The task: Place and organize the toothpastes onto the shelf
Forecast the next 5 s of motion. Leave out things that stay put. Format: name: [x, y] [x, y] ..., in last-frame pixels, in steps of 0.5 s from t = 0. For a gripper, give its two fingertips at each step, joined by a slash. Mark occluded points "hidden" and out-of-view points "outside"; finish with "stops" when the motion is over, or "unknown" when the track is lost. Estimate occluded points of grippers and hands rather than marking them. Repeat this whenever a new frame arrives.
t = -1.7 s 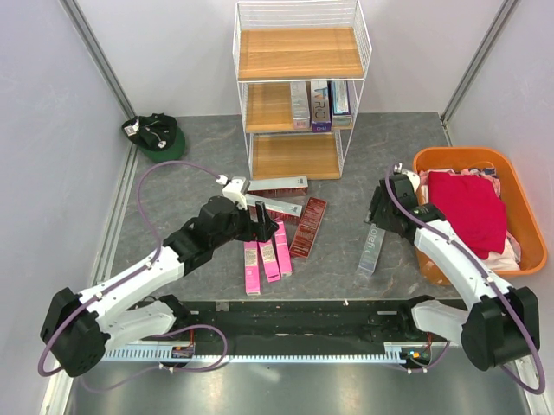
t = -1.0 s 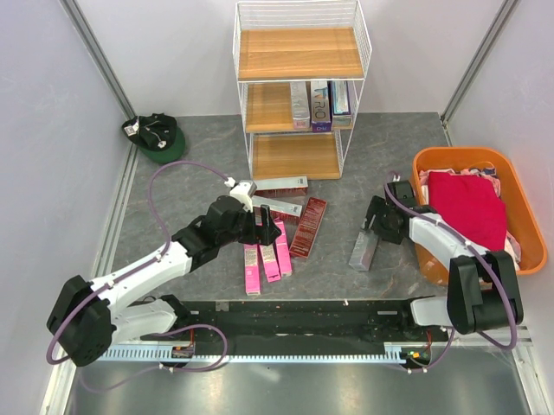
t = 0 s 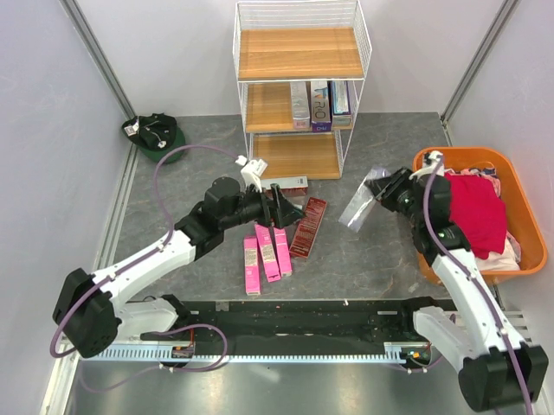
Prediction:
silver toothpaste box: [364, 199] [375, 173] [380, 163] [363, 167] [318, 175] [274, 184] [269, 171] [266, 129] [276, 106] [281, 104] [284, 102]
robot's left gripper: [288, 209]/[305, 213] [336, 192]/[336, 194] [356, 189]/[352, 193] [356, 190]/[355, 192] [294, 198]/[296, 199] [255, 208]/[261, 208] [253, 193]/[260, 192] [256, 154]/[263, 149] [269, 128]/[274, 121] [282, 120]/[286, 112] [284, 121]/[293, 101]
robot's right gripper: [368, 182]/[373, 185] [389, 146]/[391, 146] [387, 145]/[389, 145] [384, 144]/[389, 147] [381, 144]/[388, 149] [367, 144]/[378, 152] [361, 145]/[372, 154] [348, 149]/[359, 160] [349, 149]/[362, 157] stops

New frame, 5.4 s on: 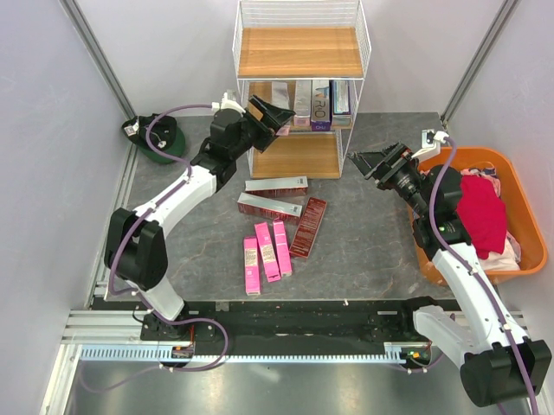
red toothpaste box: [270, 207] [270, 207] [270, 207] [270, 207] [270, 207] [270, 207] [270, 207] [269, 207] [268, 207] [254, 207] [253, 207]
robot's left gripper: [280, 131]/[294, 113] [282, 132]/[293, 119] [283, 123]/[288, 115] [277, 122]/[291, 103] [264, 137]/[283, 121] [239, 186]/[261, 176] [226, 231]/[250, 222] [226, 232]/[249, 223] [226, 235]/[250, 226] stops
robot's right gripper: [349, 154]/[363, 161] [350, 154]/[363, 161] [350, 155]/[363, 162] [349, 156]/[363, 162] [349, 157]/[363, 163] [345, 166]/[361, 172] [321, 197]/[341, 203] [313, 218]/[337, 223] [303, 206]/[327, 214] [290, 210]/[316, 214] [300, 214]/[317, 215]

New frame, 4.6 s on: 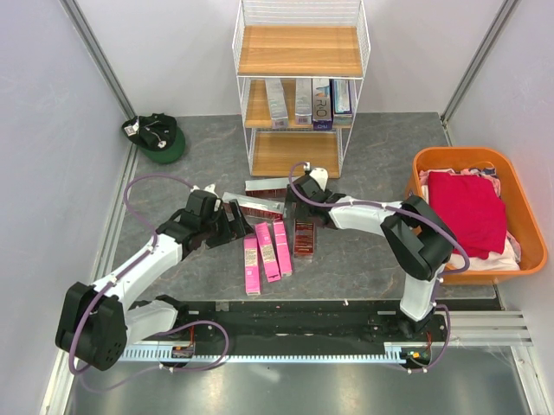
red toothpaste box: [304, 227] [311, 229] [319, 215] [336, 196] [357, 191] [363, 190] [360, 189] [335, 184] [309, 158] [282, 132] [280, 91]
robot's left gripper: [229, 239]/[252, 231] [227, 238]/[250, 230] [227, 233]/[249, 226] [261, 207]/[283, 206] [309, 203]/[329, 213] [334, 210]/[350, 222] [339, 214]/[348, 220] [311, 217]/[319, 222] [279, 211]/[287, 215] [272, 173]/[280, 175] [281, 126]/[287, 125]
robot's right gripper: [289, 212]/[315, 215] [300, 214]/[318, 216] [309, 196]/[326, 199] [332, 173]/[346, 180] [363, 170]/[371, 181] [366, 168]/[373, 180] [370, 167]/[377, 180] [374, 160]/[384, 179] [370, 161]/[386, 179] [359, 161]/[379, 176] [358, 163]/[380, 176]

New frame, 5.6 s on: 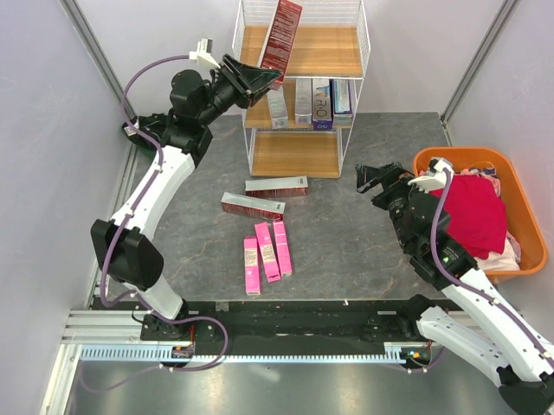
red toothpaste box: [280, 43] [273, 44] [267, 45] [263, 46] stops
red toothpaste box: [253, 207] [253, 207] [253, 207] [253, 207] [253, 207] [253, 207] [253, 207] [254, 208] [257, 209] [267, 216] [278, 226]
pink toothpaste box: [282, 248] [282, 248] [282, 248] [282, 248] [282, 248] [282, 248] [282, 248] [282, 248] [282, 248] [283, 253] [283, 263]
robot's left gripper: [276, 79]/[279, 72] [266, 72]/[268, 63] [269, 68]/[270, 46] [268, 76]/[271, 53] [267, 94]/[275, 74] [240, 172]/[258, 163] [224, 203]/[250, 199] [232, 185]/[258, 192] [246, 192]/[268, 204] [263, 203]/[283, 215] [278, 216]/[299, 229]
robot's right gripper: [359, 164]/[382, 176] [357, 166]/[380, 178] [356, 167]/[380, 178] [353, 168]/[377, 179] [352, 168]/[376, 179] [343, 172]/[368, 182] [334, 179]/[360, 186] [334, 180]/[360, 187] [332, 181]/[359, 187] [331, 182]/[357, 188] [315, 196]/[342, 194]

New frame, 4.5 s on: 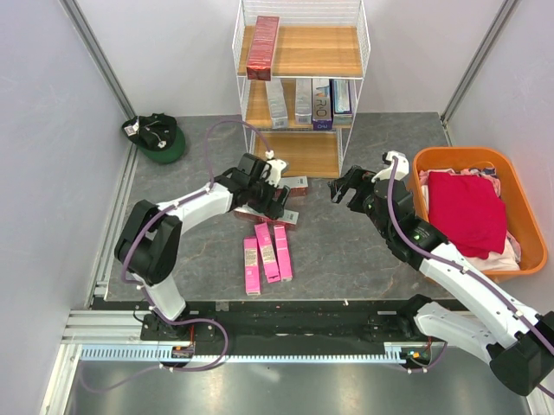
red toothpaste box: [267, 215] [278, 226] [285, 233] [284, 232] [288, 222] [316, 193] [346, 165] [330, 167] [302, 175] [260, 161] [249, 155]
pink toothpaste box: [283, 252] [283, 263] [282, 269] stops
pink toothpaste box: [267, 252] [267, 263] [267, 270] [266, 265] [265, 258] stops
robot's left gripper: [263, 203]/[283, 215] [278, 216]/[299, 228] [231, 199]/[255, 198] [226, 209]/[248, 206] [226, 208]/[248, 206] [240, 193]/[256, 193] [298, 186]/[303, 190] [324, 163]/[323, 176] [322, 172]/[320, 178] [267, 150]/[265, 149] [258, 143]/[255, 141]
robot's right gripper: [331, 182]/[357, 188] [315, 196]/[342, 194] [274, 227]/[296, 211] [264, 237]/[283, 219] [267, 223]/[276, 216] [292, 171]/[302, 168] [360, 148]/[368, 149] [318, 147]/[326, 144] [295, 160]/[316, 148] [292, 173]/[315, 161] [274, 190]/[291, 180]

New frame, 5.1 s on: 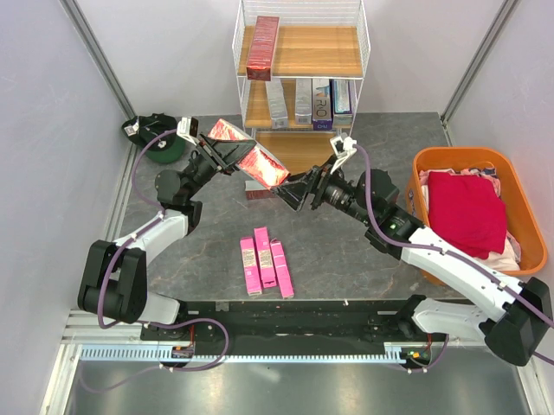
red toothpaste box: [248, 155] [248, 155] [258, 156] [291, 144] [295, 103] [300, 65] [297, 51] [289, 46] stops
robot's left gripper: [258, 143]/[255, 141] [258, 143]/[254, 141] [254, 147]/[246, 146] [215, 148]/[233, 139] [204, 167]/[227, 156] [205, 171]/[227, 159] [204, 174]/[226, 163] [206, 180]/[228, 168] [206, 180]/[227, 168] [206, 182]/[228, 171] [210, 184]/[232, 175]
robot's right gripper: [272, 188]/[289, 178] [270, 178]/[277, 175] [285, 174]/[291, 171] [312, 162]/[321, 161] [316, 124]/[325, 123] [312, 83]/[322, 88] [304, 60]/[313, 68] [296, 59]/[302, 69] [279, 65]/[292, 84] [282, 73]/[298, 91] [309, 98]/[326, 112]

